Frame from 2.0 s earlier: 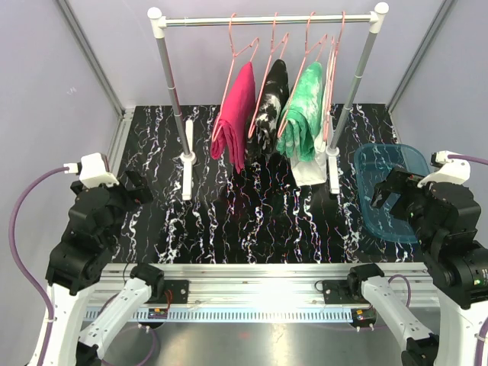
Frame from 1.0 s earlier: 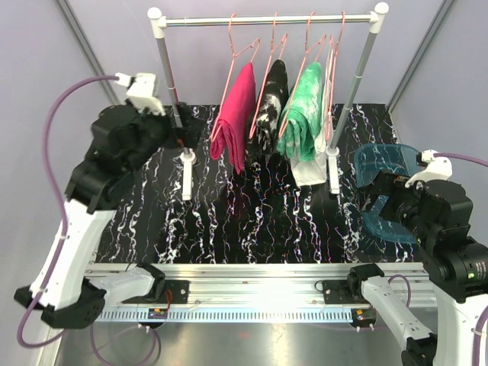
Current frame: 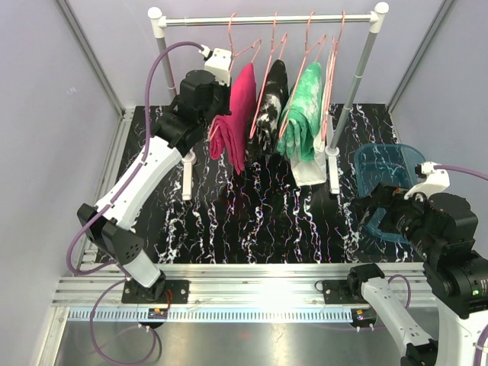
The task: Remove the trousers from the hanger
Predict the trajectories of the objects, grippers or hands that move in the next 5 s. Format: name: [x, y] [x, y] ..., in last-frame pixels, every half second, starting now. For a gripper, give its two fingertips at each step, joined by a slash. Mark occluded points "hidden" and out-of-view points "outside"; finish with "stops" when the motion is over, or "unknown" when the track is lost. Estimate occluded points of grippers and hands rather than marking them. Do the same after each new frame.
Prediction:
pink trousers: [235, 117] [227, 122] [225, 113] [214, 112] [179, 163] [180, 187] [203, 185] [189, 180] [195, 174] [196, 172] [197, 169]
pink hanger: [233, 76] [228, 71] [221, 62] [206, 65] [168, 114] [174, 136] [187, 139] [180, 138] stops
robot's left gripper: [227, 93]/[227, 93] [224, 87]/[224, 87] [221, 70]/[221, 70] [205, 74]/[206, 74] [166, 129]/[166, 129] [181, 146]/[181, 146] [190, 146]/[190, 146] [187, 145]/[187, 145] stops
robot's right gripper: [354, 200]/[384, 204] [353, 200]/[384, 204] [354, 199]/[384, 202] [339, 171]/[367, 168] [288, 163]/[309, 152] [208, 212]/[232, 186] [188, 199]/[216, 177] [182, 196]/[208, 174] [190, 186]/[204, 174] [192, 190]/[206, 174] [185, 183]/[203, 165]

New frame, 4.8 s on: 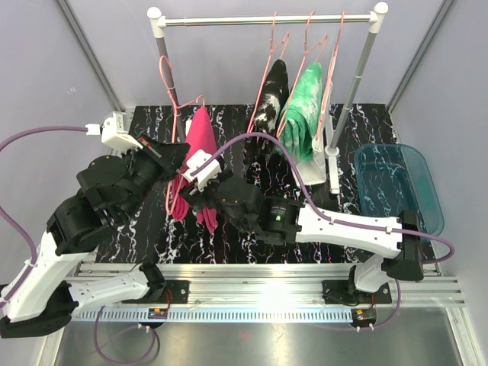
pink trousers: [197, 170] [197, 167] [195, 167] [195, 162] [201, 169] [206, 147] [264, 118] [323, 137] [379, 158] [411, 170] [425, 202]
pink hanger: [180, 137] [178, 137] [178, 137] [175, 136] [177, 145] [163, 156] [157, 165] [162, 168] [170, 169] [191, 169] [204, 173]
robot's left gripper: [187, 144]/[187, 143] [184, 144]/[185, 144] [186, 145]/[186, 144] [182, 144]/[182, 144] [179, 152]/[179, 152] [169, 165]/[169, 165] [159, 176]/[159, 176] [157, 179]/[157, 179] [174, 177]/[174, 177] [190, 174]/[190, 174] [203, 184]/[204, 184]
robot's right gripper: [186, 185]/[205, 166] [187, 179]/[202, 165] [190, 179]/[204, 164] [192, 163]/[192, 163] [203, 151]/[203, 151] [222, 105]/[222, 105] [290, 59]/[290, 59] [409, 73]/[409, 73] [418, 109]/[418, 109] [441, 145]/[441, 145] [448, 179]/[448, 179]

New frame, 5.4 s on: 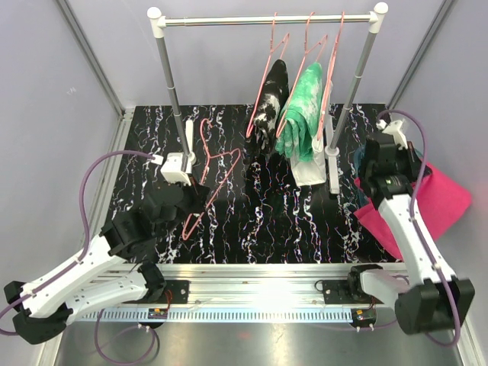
pink trousers: [413, 204] [407, 190] [416, 182] [428, 192] [415, 203] [402, 195] [393, 195] [387, 196] stops
pink hanger: [211, 178] [211, 178] [211, 178] [214, 183] [215, 190] [210, 188] [206, 183] [202, 177] [194, 163] [193, 137] [197, 100]
robot's left gripper: [208, 188]/[208, 188] [206, 189]/[207, 189] [209, 190]/[209, 190] [212, 192]/[212, 193] [210, 199]/[211, 199] [206, 199]/[206, 199] [203, 198]/[203, 198] [197, 187]/[198, 187] [190, 174]/[191, 174] [194, 153]/[195, 153] [194, 114]/[195, 114]
robot's right gripper: [430, 171]/[430, 171] [410, 156]/[410, 156] [444, 141]/[444, 141] [475, 179]/[475, 179] [419, 164]/[419, 164] [390, 157]/[390, 157] [364, 168]/[372, 165] [377, 156]/[399, 164] [370, 185]/[390, 198] [390, 145]/[413, 163] [354, 158]/[374, 169]

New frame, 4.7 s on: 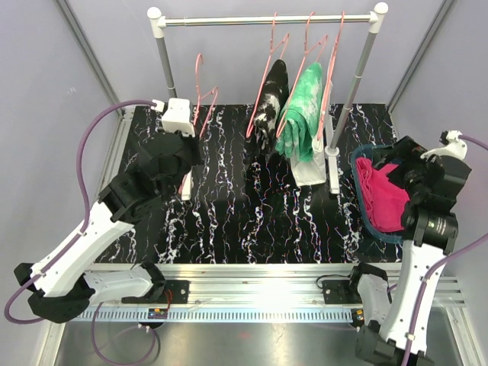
pink hanger: [197, 121] [197, 81] [196, 69] [198, 75] [200, 77] [201, 77] [202, 76] [202, 75] [202, 76] [200, 77] [197, 76]
black and white patterned trousers: [268, 110] [268, 110] [268, 110] [268, 110] [268, 110] [268, 110] [268, 110] [265, 111] [259, 106] [253, 96] [234, 125]
pink hanger: [268, 74] [268, 74] [268, 74] [268, 74] [268, 74] [268, 74] [268, 74] [264, 74] [251, 70] [239, 63] [223, 88]
robot's left gripper: [197, 135]/[197, 135] [188, 85]/[189, 85] [197, 84]/[197, 84] [184, 94]/[212, 92] [204, 96]/[237, 102] [246, 106]/[272, 114] [249, 99]/[261, 102] [256, 100]/[257, 100] [246, 96]/[246, 96] [239, 87]/[239, 87] [229, 115]/[229, 115]
robot's right gripper: [375, 151]/[398, 165] [347, 162]/[366, 171] [340, 174]/[362, 178] [355, 170]/[384, 174] [348, 180]/[376, 181] [343, 187]/[370, 184] [340, 190]/[366, 185] [341, 190]/[367, 184] [335, 187]/[359, 180] [326, 165]/[348, 160] [292, 161]/[314, 144]

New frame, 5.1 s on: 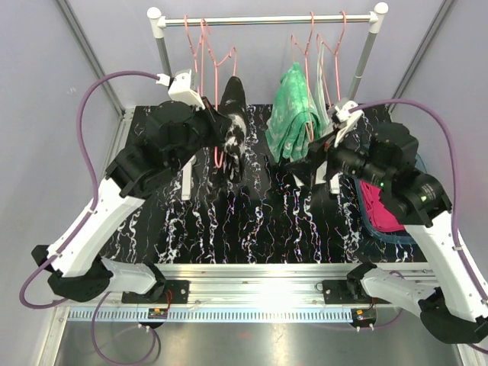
black and white patterned trousers: [231, 131] [240, 141] [243, 143] [247, 141] [247, 134] [263, 90] [388, 87] [414, 153] [408, 165] [431, 169] [432, 216]
pink hanger: [221, 93] [217, 97] [224, 102] [225, 105] [221, 103] [219, 103] [210, 120] [211, 120] [217, 120] [220, 122] [240, 140]
robot's left gripper: [228, 119]/[228, 119] [227, 125]/[227, 125] [235, 130]/[235, 130] [235, 132]/[235, 132] [218, 138]/[218, 138] [216, 140]/[217, 140] [209, 150]/[210, 150] [210, 149]/[210, 149] [215, 151]/[216, 151] [216, 153]/[217, 153] [232, 169]/[232, 169]
robot's right gripper: [286, 165]/[308, 146] [238, 180]/[262, 155] [232, 155]/[253, 139] [240, 137]/[241, 137] [257, 117]/[257, 117] [298, 48]/[299, 48] [464, 16]/[464, 16] [479, 93]/[479, 93] [433, 110]/[433, 110] [477, 143]/[477, 143] [471, 191]/[471, 192]

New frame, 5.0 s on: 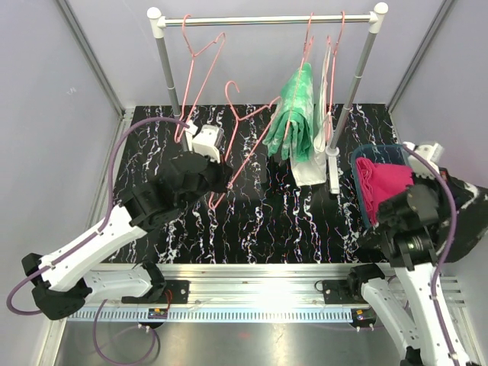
black and white patterned trousers: [432, 217] [410, 199] [392, 197] [390, 198] [390, 197] [391, 196] [392, 195] [394, 193] [395, 192] [394, 190] [392, 189]
pink hanger: [240, 140] [238, 141] [233, 141] [233, 143] [234, 143] [234, 144] [231, 143] [232, 142] [234, 139] [232, 132] [224, 120]
robot's left gripper: [232, 169]/[232, 169] [228, 172]/[228, 172] [223, 172]/[224, 172] [223, 174]/[223, 174] [224, 173]/[224, 173] [222, 175]/[222, 175] [220, 175]/[220, 175] [222, 172]/[222, 172] [225, 170]/[225, 170] [222, 169]/[222, 169] [215, 152]/[216, 152]
robot's right gripper: [471, 191]/[471, 191] [434, 158]/[434, 158] [387, 162]/[387, 162] [371, 164]/[385, 165] [364, 164]/[389, 175] [363, 192]/[370, 194] [368, 193]/[374, 193] [374, 188]/[378, 186] [366, 189]/[369, 187] [365, 187]/[370, 185] [362, 159]/[388, 158]

